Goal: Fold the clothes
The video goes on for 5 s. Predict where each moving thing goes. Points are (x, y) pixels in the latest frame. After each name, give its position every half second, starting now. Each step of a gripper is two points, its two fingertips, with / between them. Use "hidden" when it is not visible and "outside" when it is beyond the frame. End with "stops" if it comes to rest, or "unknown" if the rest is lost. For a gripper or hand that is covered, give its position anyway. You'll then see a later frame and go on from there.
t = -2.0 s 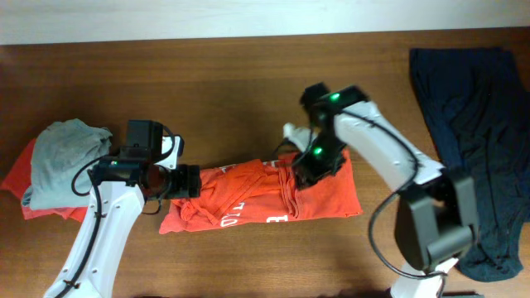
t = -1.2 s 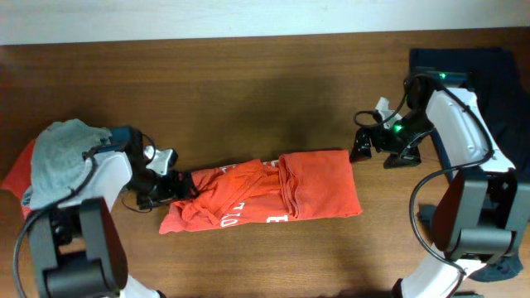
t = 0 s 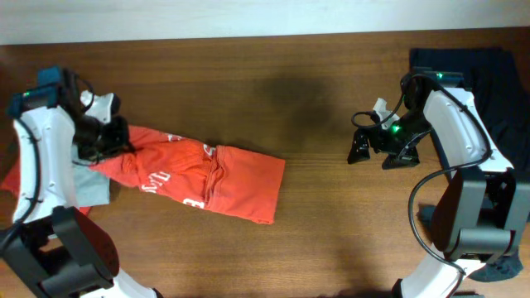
red t-shirt with white lettering: (196, 174) (217, 180) (238, 186) (245, 188) stops
robot's left gripper: (131, 152)/(132, 151) (190, 142)/(192, 142) (229, 154)/(232, 155) (244, 163)/(247, 164) (251, 169)/(265, 173) (229, 158)/(238, 160) (179, 127)/(190, 126) (170, 127)/(181, 125) stops
robot's right gripper: (349, 162)/(382, 167) (349, 162)/(382, 168) (349, 163)/(382, 168) (349, 163)/(382, 169) (349, 163)/(382, 169) (339, 166)/(369, 168) (272, 168)/(282, 162) (231, 167)/(243, 159) (277, 202)/(305, 193) (296, 197)/(324, 188) (260, 210)/(275, 201)

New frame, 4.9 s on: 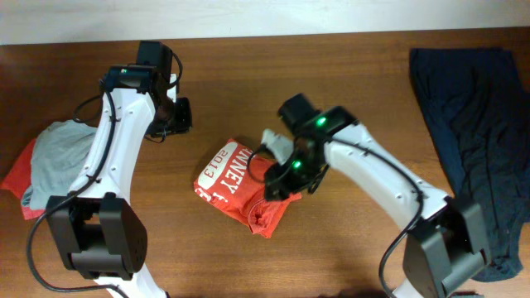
red t-shirt with white lettering: (247, 187) (247, 187) (247, 189) (249, 193) (250, 193) (255, 195) (260, 197) (260, 197) (259, 197) (261, 197) (273, 194)
robot's left gripper: (169, 131)/(183, 129) (169, 130)/(183, 128) (168, 130)/(184, 127) (168, 132)/(184, 130) (168, 132)/(185, 130) (168, 133)/(185, 130) (167, 133)/(185, 130) (167, 133)/(185, 130) (167, 135)/(185, 132) (177, 136)/(200, 134) (198, 150)/(220, 151)
robot's right gripper: (266, 199)/(281, 192) (244, 223)/(262, 211) (267, 232)/(267, 232) (276, 238)/(285, 234) (238, 165)/(259, 160) (236, 191)/(251, 191) (259, 171)/(274, 172) (275, 191)/(290, 194) (275, 202)/(288, 207) (279, 200)/(293, 204) (295, 177)/(315, 175)

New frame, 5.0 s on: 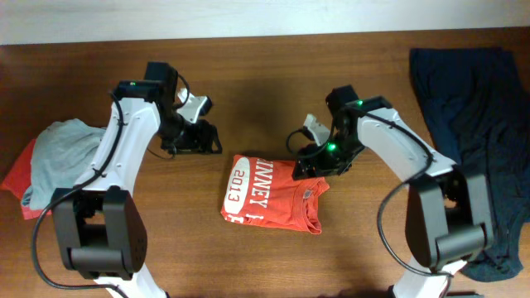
robot's left gripper: (198, 150)/(220, 151) (221, 170)/(240, 171) (235, 182)/(252, 182) (221, 175)/(240, 174) (237, 128)/(256, 135) (240, 156)/(259, 161) (230, 185)/(249, 187) (226, 194)/(238, 195) (223, 195)/(235, 196) (225, 201)/(237, 202) (231, 211)/(243, 214)
robot's right gripper: (295, 177)/(315, 175) (303, 168)/(325, 162) (304, 170)/(327, 165) (326, 186)/(328, 185) (306, 224)/(307, 224) (306, 223)/(310, 221) (308, 200)/(318, 197) (303, 168)/(316, 163) (313, 178)/(328, 170) (306, 192)/(321, 185) (306, 174)/(324, 167)

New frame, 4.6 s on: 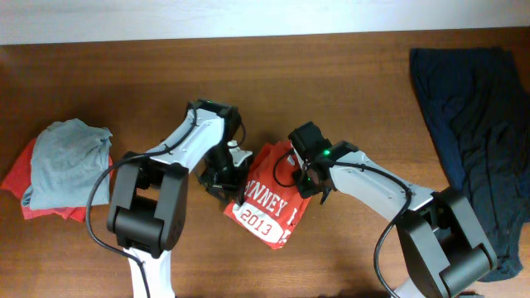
red t-shirt with white lettering: (272, 194) (273, 194) (275, 194) (276, 194) (275, 194) (275, 194) (275, 194) (275, 193) (273, 192) (225, 175) (150, 161)
robot's left gripper: (228, 203)/(241, 205) (226, 209)/(239, 212) (229, 161)/(241, 164) (265, 177)/(270, 182) (263, 202)/(269, 208) (258, 196)/(268, 202) (238, 150)/(259, 160) (246, 160)/(269, 167) (265, 169)/(266, 169) (215, 142)/(218, 143) (137, 138)/(142, 138)
robot's right gripper: (302, 186)/(318, 179) (313, 176)/(330, 169) (356, 152)/(376, 153) (366, 160)/(385, 163) (366, 164)/(385, 166) (366, 166)/(385, 168) (366, 166)/(386, 168) (366, 166)/(386, 168) (366, 167)/(386, 169) (369, 169)/(389, 170) (370, 170)/(390, 171)

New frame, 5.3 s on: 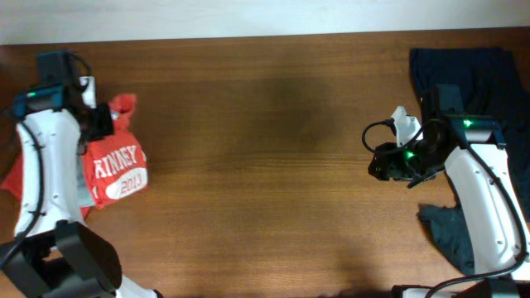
red t-shirt with white lettering: (109, 157) (87, 155) (69, 155) (64, 162) (57, 168) stops
robot's left gripper: (95, 135)/(100, 134) (53, 131)/(58, 130) (32, 143)/(36, 141) (24, 157)/(30, 153) outside/(33, 153) (33, 155)/(61, 135) (146, 110)/(184, 109) (161, 128)/(201, 130) (133, 165)/(181, 168) (142, 232)/(186, 233) (142, 232)/(187, 233)
robot's right gripper: (370, 170)/(390, 171) (370, 171)/(390, 172) (370, 171)/(390, 172) (370, 171)/(390, 172) (370, 172)/(390, 173) (370, 172)/(391, 173) (361, 148)/(399, 148) (364, 149)/(402, 149) (389, 189)/(437, 188) (389, 195)/(438, 193) (378, 212)/(426, 202)

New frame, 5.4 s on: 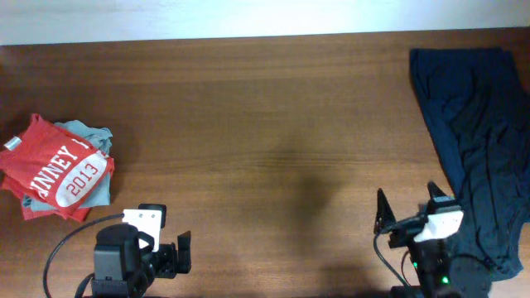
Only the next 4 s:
robot's left gripper: (142, 232)/(187, 233) (142, 232)/(187, 233) (142, 232)/(187, 233) (142, 232)/(187, 233) (138, 233)/(183, 233) (135, 242)/(180, 239) (118, 194)/(168, 192) (129, 190)/(175, 189) (136, 188)/(182, 191)
robot's right gripper: (381, 188)/(428, 181) (371, 182)/(414, 176) stops

